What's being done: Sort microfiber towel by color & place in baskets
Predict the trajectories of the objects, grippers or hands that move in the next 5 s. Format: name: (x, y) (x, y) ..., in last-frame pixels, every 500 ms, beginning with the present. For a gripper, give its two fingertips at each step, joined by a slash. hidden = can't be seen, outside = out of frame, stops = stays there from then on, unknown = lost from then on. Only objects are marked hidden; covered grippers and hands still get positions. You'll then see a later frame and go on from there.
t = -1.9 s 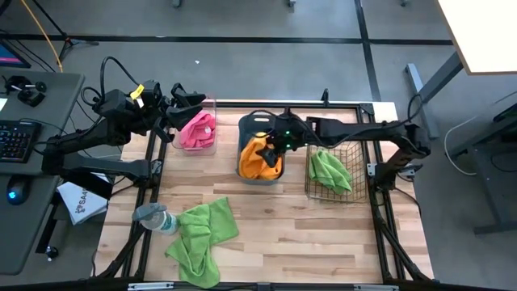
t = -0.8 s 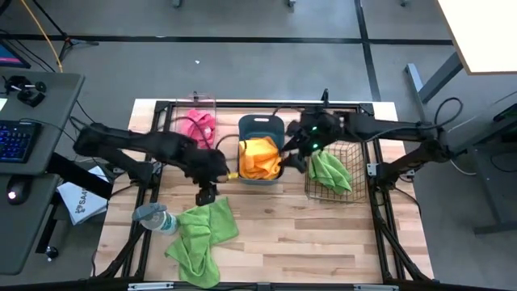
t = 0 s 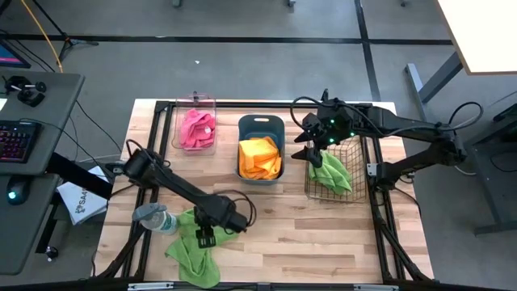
green microfiber towel: (192, 245) (194, 245) (239, 192) (285, 165) (325, 159) (333, 167) (330, 173) stops
robot's left gripper: (196, 220)/(197, 231) (204, 219)/(204, 221) (221, 181)/(221, 181) (273, 134)/(273, 134) (334, 129)/(334, 129) (334, 150)/(334, 152) (333, 142)/(335, 153) (293, 132)/(294, 145) (240, 163)/(241, 175) (213, 198)/(214, 210) (214, 205)/(211, 217)
robot's right gripper: (291, 157)/(294, 143) (293, 158)/(296, 144) (289, 155)/(292, 142) (323, 111)/(316, 96) (349, 97)/(345, 82) (329, 107)/(329, 94) (329, 106)/(329, 92) (325, 110)/(328, 97) (304, 129)/(312, 118) (298, 134)/(306, 123) (298, 135)/(306, 124)

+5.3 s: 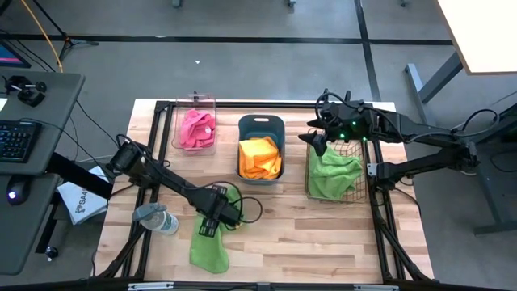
green microfiber towel: (212, 230) (218, 226) (282, 153) (299, 158) (316, 162) (330, 167) stops
robot's left gripper: (217, 208)/(214, 220) (215, 204)/(215, 204) (261, 144)/(261, 144) (316, 128)/(316, 128) (325, 149)/(325, 150) (323, 144)/(325, 151) (284, 122)/(285, 132) (231, 117)/(232, 124) (210, 113)/(210, 118) stops
robot's right gripper: (298, 136)/(306, 125) (298, 138)/(306, 127) (304, 111)/(305, 98) (320, 94)/(320, 79) (314, 96)/(316, 83) (313, 98)/(315, 85) (311, 122)/(317, 110) (322, 162)/(328, 153) (312, 163)/(312, 163) (328, 168)/(328, 168) (323, 167)/(323, 167)

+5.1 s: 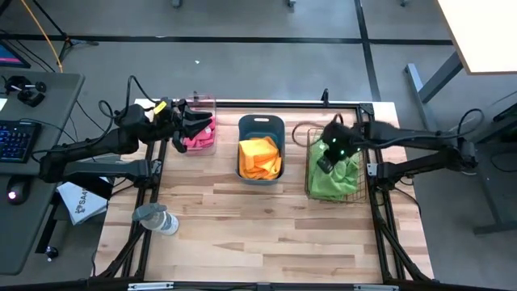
robot's left gripper: (212, 115)/(212, 120) (215, 131)/(215, 132) (217, 150)/(217, 150) (207, 150)/(207, 150) (201, 148)/(201, 148) (202, 148)/(202, 148) (196, 146)/(196, 146) (203, 160)/(203, 160) (203, 165)/(203, 165) stops
robot's right gripper: (322, 161)/(322, 161) (305, 129)/(305, 129) (306, 132)/(306, 132) (315, 152)/(315, 152) (326, 171)/(326, 171) (325, 167)/(325, 167) (326, 174)/(326, 174) stops

